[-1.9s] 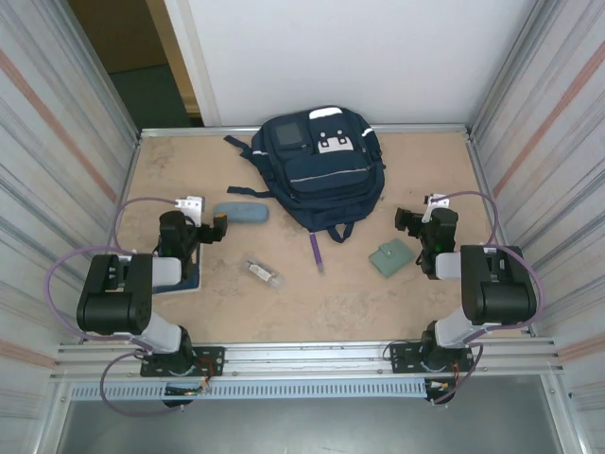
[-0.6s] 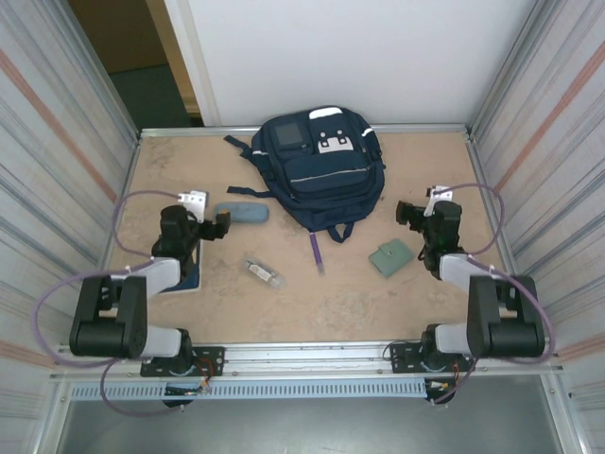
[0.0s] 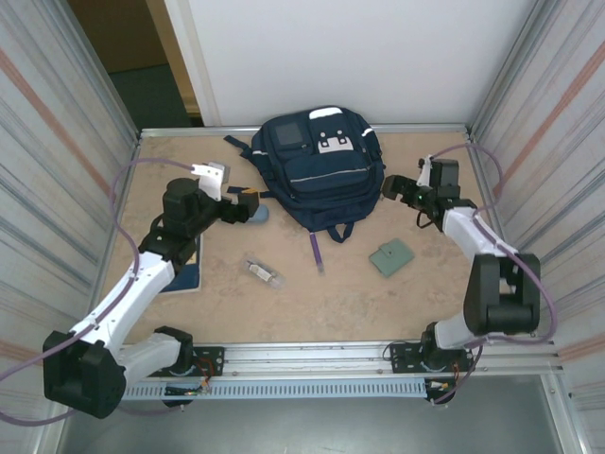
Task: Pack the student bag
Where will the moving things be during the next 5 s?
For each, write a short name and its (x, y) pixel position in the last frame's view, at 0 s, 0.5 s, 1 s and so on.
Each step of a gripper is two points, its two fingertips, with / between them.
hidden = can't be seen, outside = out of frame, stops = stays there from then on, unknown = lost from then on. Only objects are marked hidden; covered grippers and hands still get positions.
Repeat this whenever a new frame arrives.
navy backpack: (320, 169) (320, 169) (337, 174) (354, 179) stops
purple pen: (317, 253) (317, 253) (316, 260) (315, 267) stops
left gripper: (258, 193)/(254, 208) (285, 198)/(282, 210) (307, 187)/(305, 199) (330, 176)/(329, 187) (324, 189)/(322, 201) (327, 204)/(325, 215) (332, 212)/(330, 222) (325, 206)/(322, 215) (324, 201)/(321, 210) stops
right gripper: (386, 178)/(383, 193) (367, 184)/(365, 193) (363, 195)/(361, 205) (359, 207)/(357, 218) (375, 200)/(373, 210) (388, 200)/(386, 210) (390, 207)/(389, 218) (386, 207)/(385, 218) stops

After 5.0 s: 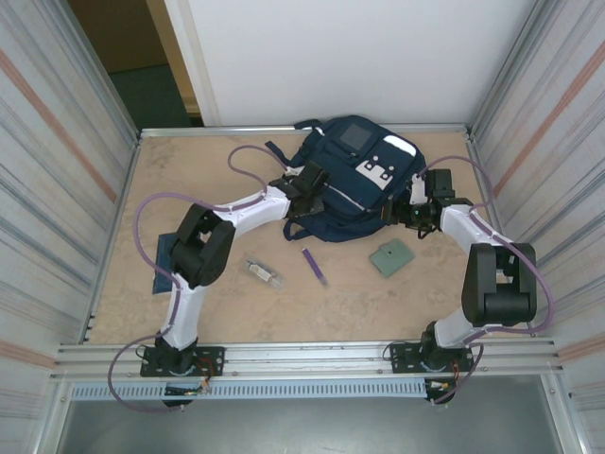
navy backpack: (352, 180) (354, 177) (359, 169) (360, 169) (360, 168) (356, 169) (357, 173) (360, 177) stops
left gripper: (323, 199)/(320, 206) (319, 181)/(317, 186) (323, 163)/(321, 168) (324, 161)/(323, 167) (323, 158)/(321, 164) (321, 158)/(319, 164) (323, 174)/(321, 179) (334, 206)/(331, 214) (356, 237)/(350, 249) (367, 236)/(362, 246) (362, 232)/(358, 240)
right gripper: (384, 206)/(383, 219) (385, 211)/(384, 224) (375, 216)/(377, 228) (384, 212)/(385, 224) (389, 209)/(391, 221) (380, 212)/(382, 223) (360, 222)/(359, 232) (352, 222)/(351, 233) (365, 211)/(365, 227) (369, 217)/(380, 240) (368, 216)/(378, 240)

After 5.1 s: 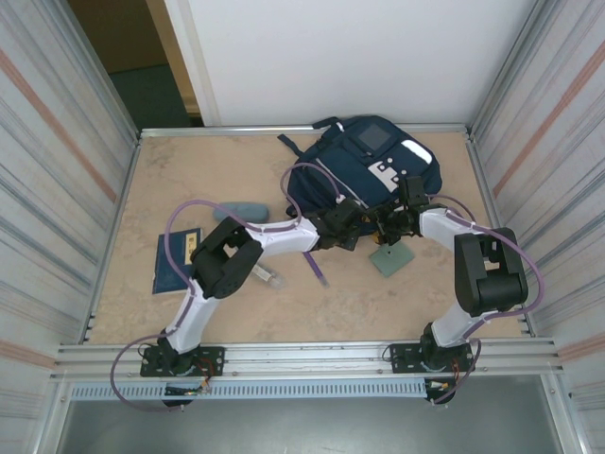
navy backpack: (362, 175) (363, 176) (370, 181) (365, 181) (360, 181) (356, 181) (356, 186) stops
left gripper: (361, 232)/(357, 238) (341, 228)/(338, 234) (336, 221)/(333, 227) (322, 211)/(320, 217) (309, 201)/(307, 207) (302, 193)/(299, 199) (315, 193)/(312, 201) (329, 192)/(325, 204) (336, 194)/(332, 207) (329, 197)/(327, 207) (322, 187)/(320, 192)
right gripper: (368, 216)/(377, 240) (372, 214)/(377, 230) (382, 203)/(393, 231) (381, 202)/(391, 226) (379, 201)/(388, 221) (378, 201)/(385, 218) (380, 203)/(384, 218) (382, 206)/(383, 218) (384, 207)/(384, 218) (380, 211)/(379, 224) (358, 217)/(361, 231)

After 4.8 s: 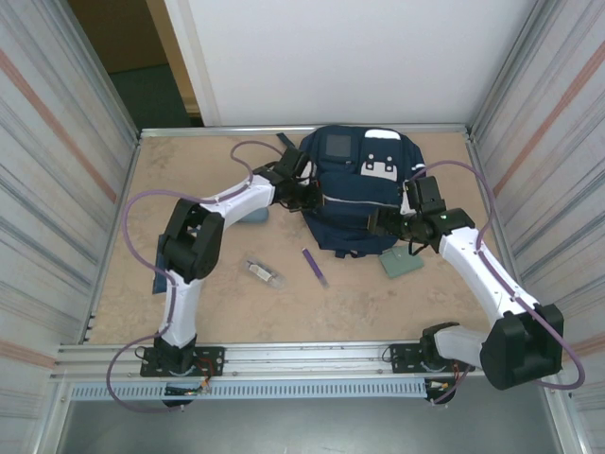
navy backpack: (360, 189) (354, 189) (352, 186) (342, 184) (343, 182) (344, 180) stops
blue book with yellow label: (178, 261) (178, 261) (178, 261) (178, 261) (178, 261) (179, 262) (182, 263) (191, 270) (195, 272) (214, 259) (218, 257)
left gripper: (322, 198)/(320, 203) (320, 170)/(320, 176) (318, 171)/(317, 177) (284, 168)/(284, 181) (259, 203)/(252, 221) (235, 239)/(221, 260) (213, 264)/(195, 288) (203, 249)/(191, 265) (196, 257)/(182, 285) (212, 259)/(193, 290) (209, 257)/(190, 287)
right gripper: (370, 217)/(370, 230) (341, 219)/(349, 233) (340, 211)/(347, 221) (349, 169)/(354, 177) (324, 179)/(330, 190) (300, 190)/(305, 203) (272, 202)/(277, 218) (230, 225)/(232, 239) (209, 247)/(212, 260) (224, 246)/(227, 259) (233, 244)/(235, 256)

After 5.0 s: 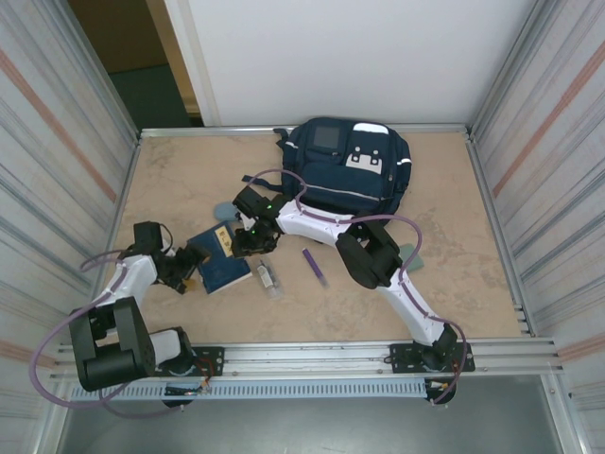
blue book with yellow label: (218, 257) (222, 255) (226, 251) (228, 252) (217, 244) (237, 222) (266, 196) (294, 170) (312, 179) (327, 188) (369, 197)
light blue glasses case: (241, 212) (242, 211) (243, 209) (243, 206) (247, 202) stops
left gripper: (209, 257)/(190, 287) (212, 252)/(194, 281) (214, 244)/(200, 270) (224, 251)/(215, 267) (221, 245)/(215, 255) (243, 224)/(238, 233) (272, 201)/(268, 209) (302, 177)/(298, 184) (318, 182)/(314, 190) (326, 190)/(318, 205) (316, 190)/(306, 209)
right gripper: (233, 244)/(235, 256) (237, 240)/(242, 252) (240, 238)/(248, 250) (240, 237)/(249, 250) (236, 242)/(243, 254) (259, 230)/(270, 248) (289, 214)/(305, 239) (319, 199)/(339, 230) (328, 195)/(339, 226) (341, 201)/(347, 222) (377, 207)/(380, 218)

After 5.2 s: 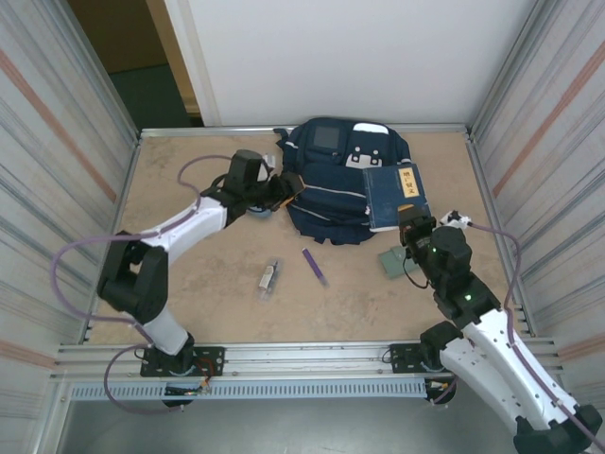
navy backpack: (345, 177) (347, 176) (351, 173) (352, 179) (352, 186) (349, 197) (347, 198) (346, 197) (356, 179) (361, 185) (363, 193)
blue book with yellow label: (395, 197) (390, 217) (378, 227) (356, 239) (342, 245) (367, 225) (376, 215) (379, 211) (381, 215) (376, 214) (367, 196)
green wallet: (401, 260) (401, 260) (401, 260) (401, 260) (401, 261) (404, 263) (414, 264) (421, 264) stops
left gripper: (303, 182)/(295, 197) (310, 181)/(305, 192) (310, 181)/(308, 187) (320, 173)/(318, 179) (327, 166)/(325, 173) (328, 166)/(325, 174) (332, 210)/(325, 218) (336, 231)/(327, 239) (341, 177)/(342, 191) (348, 174)/(348, 184) (347, 178)/(347, 188)
right gripper: (402, 208)/(404, 217) (395, 223)/(398, 231) (383, 230)/(387, 237) (369, 236)/(371, 244) (363, 238)/(364, 246) (385, 224)/(388, 233) (390, 215)/(393, 224) (390, 211)/(393, 219) (391, 217)/(394, 225) (386, 217)/(389, 225) (376, 199)/(380, 207)

